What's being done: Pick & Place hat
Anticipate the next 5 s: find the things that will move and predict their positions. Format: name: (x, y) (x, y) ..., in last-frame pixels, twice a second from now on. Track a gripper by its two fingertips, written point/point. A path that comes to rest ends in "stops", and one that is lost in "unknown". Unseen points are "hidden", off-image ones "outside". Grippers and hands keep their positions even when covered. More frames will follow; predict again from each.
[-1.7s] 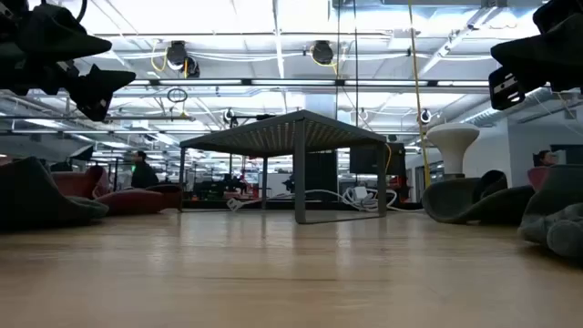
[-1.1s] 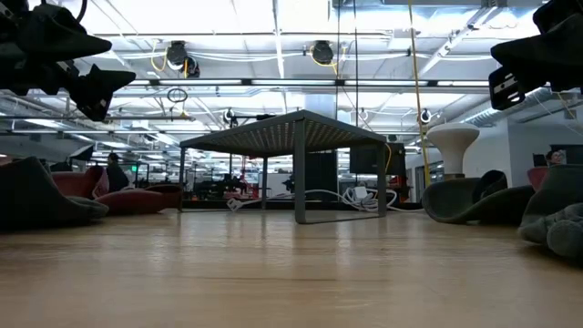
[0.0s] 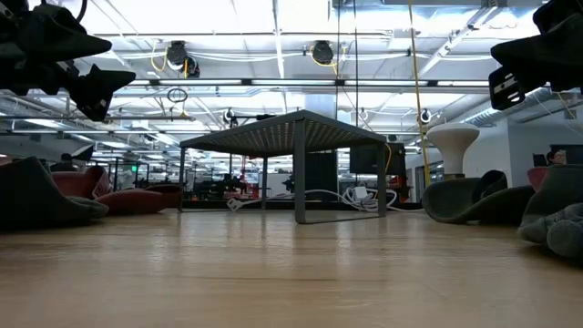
robot's right gripper: (493, 86)/(492, 87) (492, 79)/(491, 80) (490, 62)/(490, 63) (481, 18)/(480, 19) (460, 4)/(460, 5) (459, 4)/(459, 5) (500, 4)/(500, 4) outside outside outside (503, 6)/(485, 28)

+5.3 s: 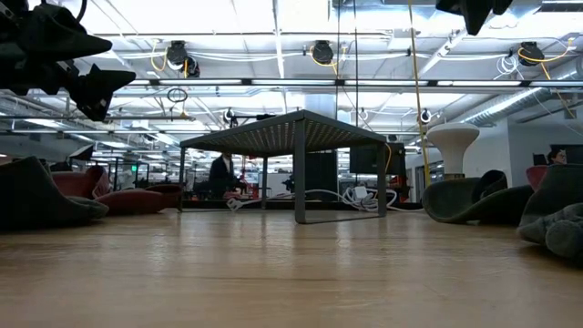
dark green cap: (487, 200) (487, 200) (487, 200) (487, 200) (487, 200) (492, 200) (515, 159) (517, 89) (499, 66) (403, 32) (315, 19)
robot's right gripper: (498, 18)/(476, 37) (499, 91)/(480, 100) (520, 156)/(502, 155) (514, 198)/(496, 190) (516, 223)/(500, 213) (501, 205)/(500, 204) (491, 139)/(491, 139) (499, 50)/(499, 50) (470, 0)/(470, 0) outside outside

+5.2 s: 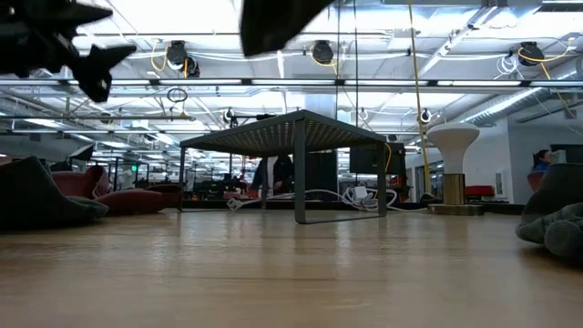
robot's left gripper: (132, 40)/(106, 6) outside outside outside outside outside outside outside outside outside outside

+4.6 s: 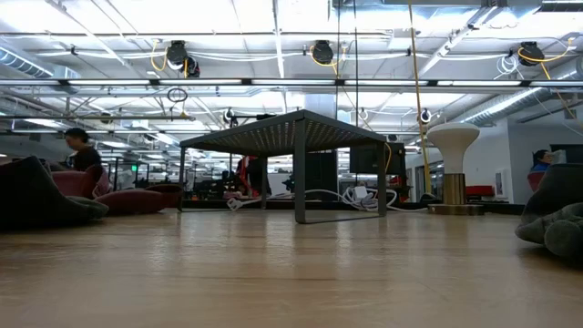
dark green cap: hidden hidden hidden hidden hidden hidden hidden hidden (326, 2) (306, 19) (280, 40)

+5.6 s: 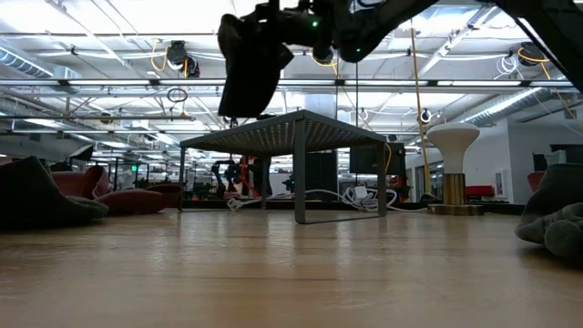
dark green cap: (250, 66) (242, 82) (236, 97) (233, 108) (243, 107) (253, 106) stops
robot's right gripper: (243, 15)/(244, 16) (229, 41)/(230, 43) (232, 51)/(233, 53) (241, 76)/(242, 77) (267, 78)/(268, 79) (262, 80)/(266, 83) (256, 79)/(276, 99) (260, 71)/(283, 92) (290, 37)/(318, 59) outside/(364, 28) (466, 14)/(455, 45)

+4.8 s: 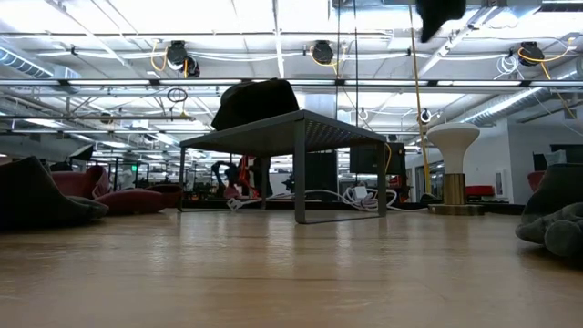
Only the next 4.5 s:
gray glove: (559, 217) (559, 217) (559, 217) (559, 217) (559, 217) (555, 221) (541, 183) (510, 11) hidden hidden
red cap: (567, 199) (567, 199) (567, 199) (567, 199) (567, 199) (561, 200) (553, 202) stops
robot's right gripper: (424, 9)/(428, 42) outside/(489, 22) outside outside outside outside outside outside outside outside

